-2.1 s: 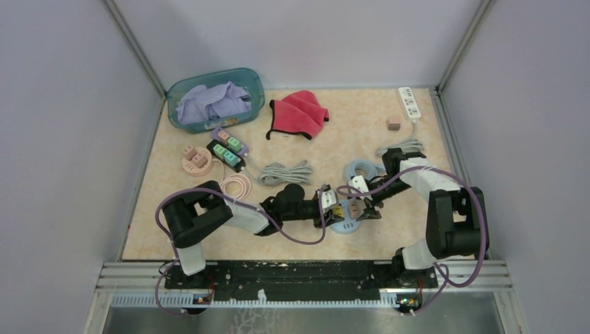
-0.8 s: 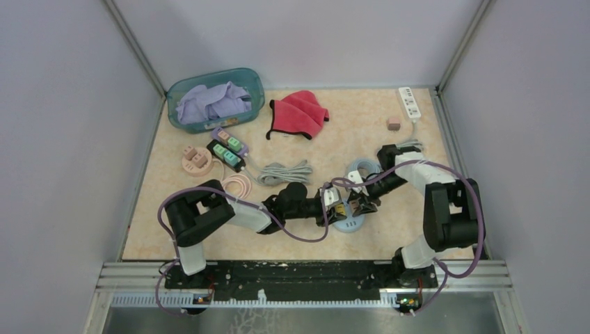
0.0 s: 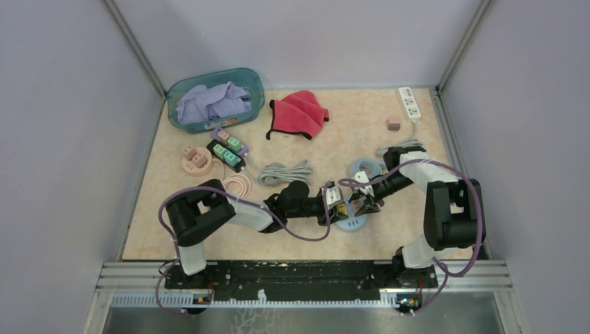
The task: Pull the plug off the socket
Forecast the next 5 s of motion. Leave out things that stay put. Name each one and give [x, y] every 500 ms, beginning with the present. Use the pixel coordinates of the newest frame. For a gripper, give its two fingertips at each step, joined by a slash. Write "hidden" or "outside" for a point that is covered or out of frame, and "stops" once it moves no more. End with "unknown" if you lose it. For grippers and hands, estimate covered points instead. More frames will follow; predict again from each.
pink cube plug: [359, 205] [360, 202] [357, 199] [357, 193] [370, 175] [377, 166] hidden [406, 162] stops
robot's right gripper: [353, 214]/[348, 203] [353, 213]/[349, 203] [352, 204]/[349, 193] [351, 203]/[349, 191] [364, 178]/[366, 167] [376, 156]/[383, 149] [394, 147]/[404, 145] [402, 154]/[412, 154] [398, 157]/[418, 156] [385, 142]/[409, 131] [362, 190]/[368, 164]

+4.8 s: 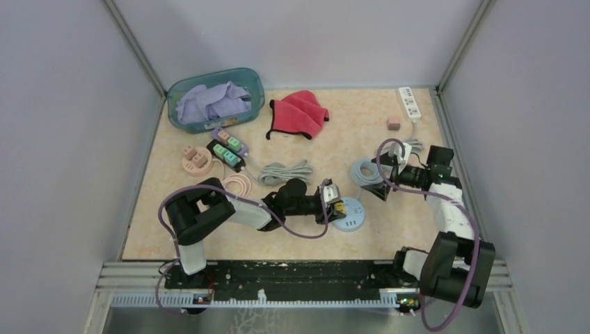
round blue power socket: [348, 214] [347, 215] [346, 216] [344, 216] [344, 216] [344, 216] [344, 216] [344, 216] [341, 214] [334, 203] [333, 199]
yellow cube plug: [339, 209] [339, 209] [338, 211] [337, 212] [337, 212] [337, 212] [337, 212] [337, 212] [335, 210] [329, 195] [330, 190]
robot's left gripper: [344, 205]/[346, 216] [343, 205]/[346, 216] [340, 206]/[343, 218] [330, 204]/[334, 222] [302, 193]/[313, 218] [293, 194]/[304, 215] [295, 197]/[304, 215] [296, 199]/[303, 216] [300, 200]/[307, 213] [314, 201]/[323, 208] [321, 203]/[329, 205]
robot's right gripper: [362, 185]/[371, 161] [361, 203]/[363, 176] [359, 201]/[361, 173] [356, 202]/[356, 174] [357, 192]/[363, 162] [341, 211]/[341, 183] [340, 221]/[339, 195] [335, 221]/[334, 209] [333, 215]/[332, 204] [325, 198]/[329, 189] [324, 193]/[328, 184]

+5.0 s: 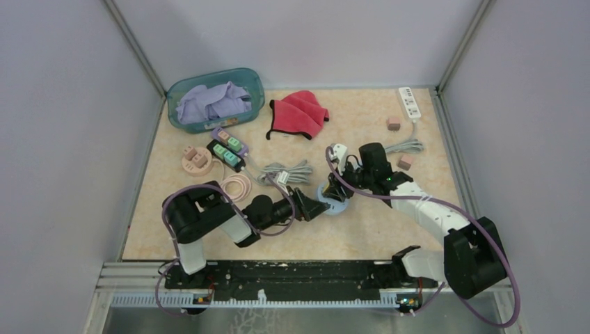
round blue power socket: [333, 198] [330, 197] [328, 197] [325, 198] [321, 197] [318, 194] [315, 195] [313, 196] [314, 199] stops
yellow cube plug: [330, 190] [328, 188] [327, 189] [323, 190] [320, 188] [319, 186] [317, 185] [363, 163] hidden hidden [384, 163]
robot's left gripper: [321, 202]/[329, 205] [326, 202]/[329, 202] [323, 203]/[327, 202] [317, 203]/[321, 202] [313, 198]/[316, 197] [313, 197]/[316, 195] [306, 198]/[310, 196] [305, 200]/[310, 201] [307, 202]/[311, 204] stops
robot's right gripper: [324, 193]/[328, 184] [324, 192]/[329, 183] [322, 192]/[328, 184] [317, 195]/[323, 186] [315, 190]/[321, 182] [314, 188]/[322, 181] [313, 190]/[319, 182] [360, 161]/[369, 155] [384, 168]/[394, 166] [380, 159]/[393, 155] [381, 151]/[396, 145]

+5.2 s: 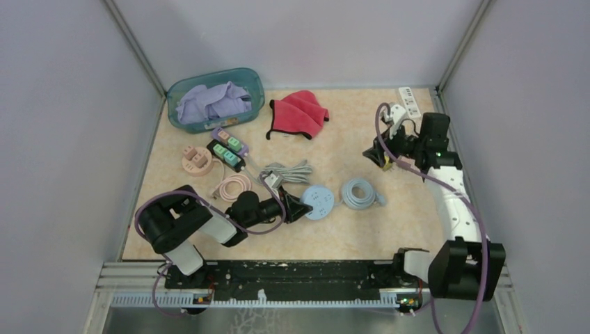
round blue power socket: [317, 202] [319, 205] [322, 208] [326, 198] [337, 157] [355, 123] [375, 108] stops
robot's left gripper: [310, 203]/[313, 207] [313, 203]/[316, 209] [317, 203]/[319, 210] [302, 195]/[311, 214] [277, 173]/[292, 191] [255, 176]/[275, 188] [255, 176]/[276, 186] [254, 176]/[276, 185] [255, 173]/[277, 181] [257, 163]/[279, 169] [257, 162]/[278, 163]
robot's right gripper: [363, 153]/[374, 139] [338, 203]/[338, 182] [329, 209]/[328, 199] [330, 204]/[330, 198] [338, 152]/[341, 148] [362, 113]/[367, 114] [377, 106]/[381, 109] [379, 104]/[390, 110] [383, 103]/[395, 108] [363, 134]/[375, 126] [360, 151]/[371, 140]

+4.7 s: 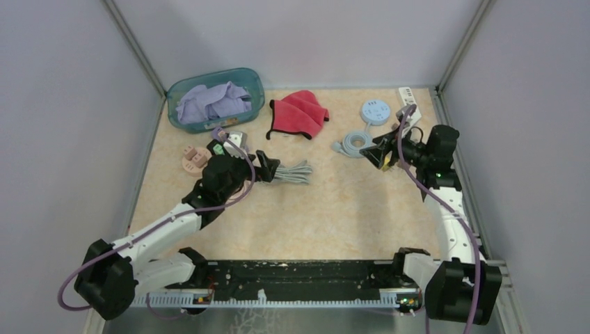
black power strip with green plugs: [226, 156] [226, 156] [226, 156] [226, 156] [226, 156] [226, 156] [226, 156] [226, 156] [230, 159] [250, 178] [274, 194]
purple power strip with plugs: [230, 142] [230, 142] [230, 142] [230, 142] [230, 142] [230, 142] [230, 142] [230, 142] [232, 142] [244, 150] [259, 159]
robot's left gripper: [256, 156]/[278, 160] [253, 163]/[275, 161] [244, 170]/[267, 162] [242, 170]/[258, 163] [241, 171]/[250, 167] [243, 175]/[249, 172] [245, 174]/[251, 171] [249, 173]/[250, 173] [255, 178]/[255, 178] [275, 199]/[275, 199] [305, 209]/[305, 209]
robot's right gripper: [361, 149]/[373, 139] [361, 153]/[372, 142] [362, 154]/[374, 142] [361, 159]/[372, 148] [361, 161]/[372, 151] stops

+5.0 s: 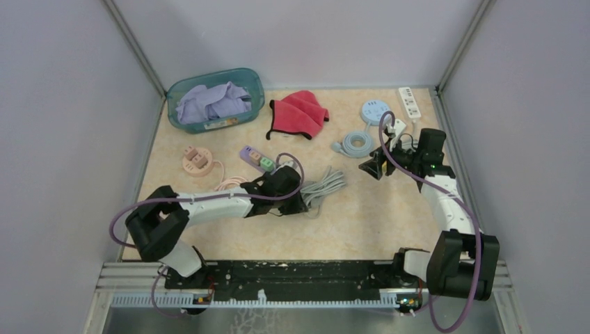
robot's left gripper: [307, 210]/[307, 210] [315, 208]/[329, 211] [303, 190]/[314, 201] [277, 169]/[290, 189] [266, 160]/[283, 170] [259, 163]/[276, 169] [246, 175]/[265, 178] stops
robot's right gripper: [360, 165]/[369, 154] [359, 165]/[369, 154] [353, 182]/[358, 164] [350, 190]/[352, 171] [345, 193]/[346, 174] [310, 194]/[311, 176] [287, 202]/[292, 188] [285, 205]/[290, 195] [283, 206]/[289, 194] [288, 203]/[294, 188] [289, 209]/[295, 197]

